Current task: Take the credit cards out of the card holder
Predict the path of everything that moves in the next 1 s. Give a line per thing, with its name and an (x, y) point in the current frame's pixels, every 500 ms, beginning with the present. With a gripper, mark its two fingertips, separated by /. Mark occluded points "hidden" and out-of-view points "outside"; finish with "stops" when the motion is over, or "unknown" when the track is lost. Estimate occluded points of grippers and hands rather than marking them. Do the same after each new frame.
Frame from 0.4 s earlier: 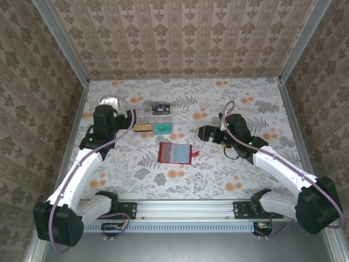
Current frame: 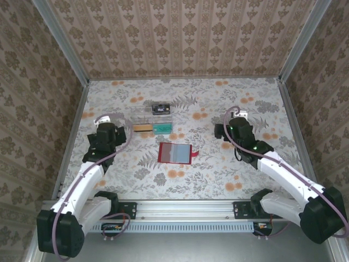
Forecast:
robot's left gripper: (96, 134)/(117, 129) (90, 139)/(110, 136) (104, 126)/(123, 125)
robot's right gripper: (220, 125)/(240, 127) (241, 121)/(261, 124) (237, 121)/(256, 123)

